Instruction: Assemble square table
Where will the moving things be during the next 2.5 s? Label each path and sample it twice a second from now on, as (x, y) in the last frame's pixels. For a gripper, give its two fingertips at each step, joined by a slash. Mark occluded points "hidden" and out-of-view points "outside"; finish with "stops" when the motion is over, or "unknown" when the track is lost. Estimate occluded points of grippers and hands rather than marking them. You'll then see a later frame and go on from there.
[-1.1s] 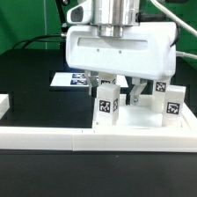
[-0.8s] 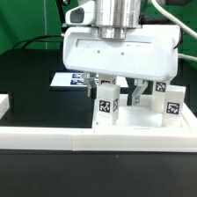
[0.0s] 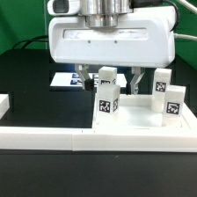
white table leg with tags: (108, 105) (108, 105) (107, 105) (104, 104) (103, 103) (103, 102)
white square tabletop with legs: (140, 113) (140, 113) (139, 112) (137, 112) (136, 112) (136, 112)
gripper: (92, 90)/(128, 93) (89, 95)/(125, 99) (97, 96)/(113, 98) (94, 95)/(108, 99) (93, 94)/(106, 98) (89, 72)/(117, 77)

